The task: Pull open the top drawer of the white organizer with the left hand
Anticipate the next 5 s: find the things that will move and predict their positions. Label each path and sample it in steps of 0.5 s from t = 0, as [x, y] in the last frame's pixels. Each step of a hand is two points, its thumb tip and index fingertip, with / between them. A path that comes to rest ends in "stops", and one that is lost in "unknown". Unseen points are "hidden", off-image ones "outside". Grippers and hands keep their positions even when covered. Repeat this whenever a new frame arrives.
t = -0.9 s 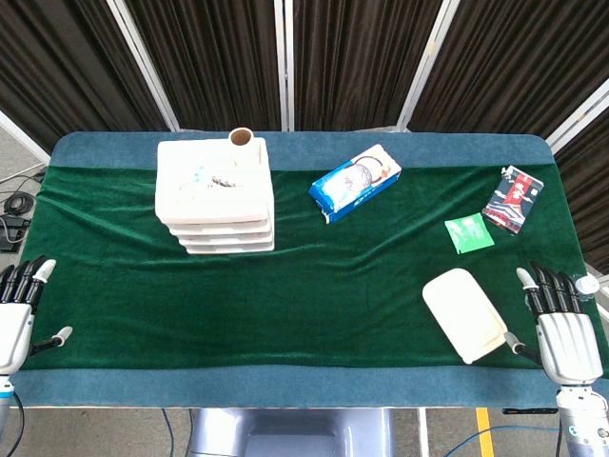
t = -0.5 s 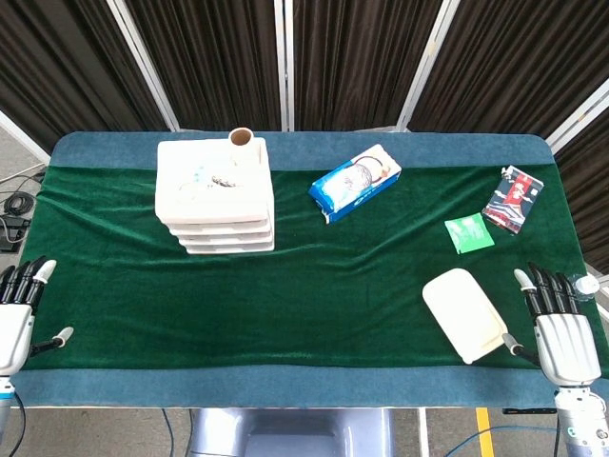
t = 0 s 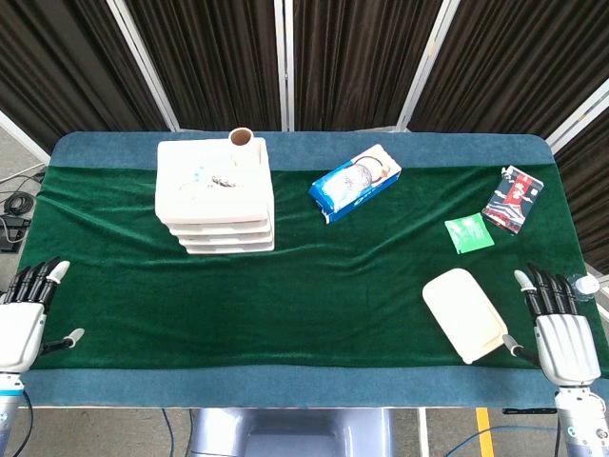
left robot hand: [81, 331]/[67, 263] [122, 305]/[122, 254] [164, 280]/[173, 242] [197, 265]/[206, 232] [210, 259]/[220, 230] [222, 256]/[231, 229] [225, 261]/[237, 235] [224, 266]/[237, 242] [216, 267]/[230, 236] [205, 264]/[219, 230] [201, 259]/[216, 230]
right robot hand: [505, 337]/[517, 272] [500, 339]/[510, 275] [498, 340]/[509, 275] [501, 339]/[514, 273] [501, 339]/[515, 272] [499, 340]/[512, 273] [498, 340]/[510, 274] [497, 340]/[510, 274] [496, 341]/[508, 275] stops

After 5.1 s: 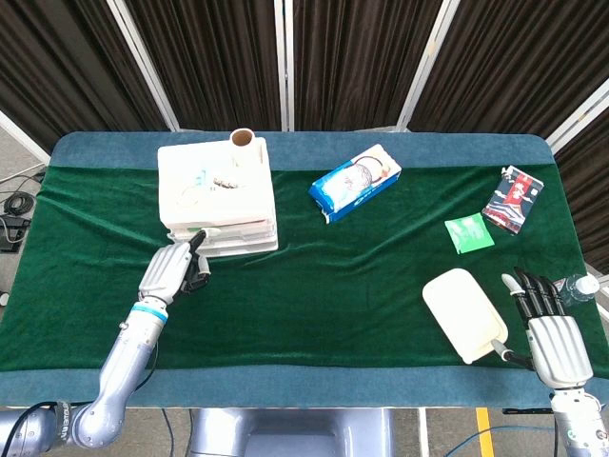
translucent top drawer of the white organizer: [219, 204] [219, 204] [221, 210] [223, 219] [224, 224] [225, 228] [226, 230] [226, 234] stops
left robot hand: [203, 258]/[218, 231] [202, 255]/[217, 229] [203, 256]/[220, 241] [205, 262]/[223, 251] [205, 267]/[223, 256] [207, 270]/[226, 262] [209, 274]/[229, 267] [211, 277]/[230, 270] [212, 280]/[232, 273] [203, 270]/[223, 245] [176, 291]/[175, 238]

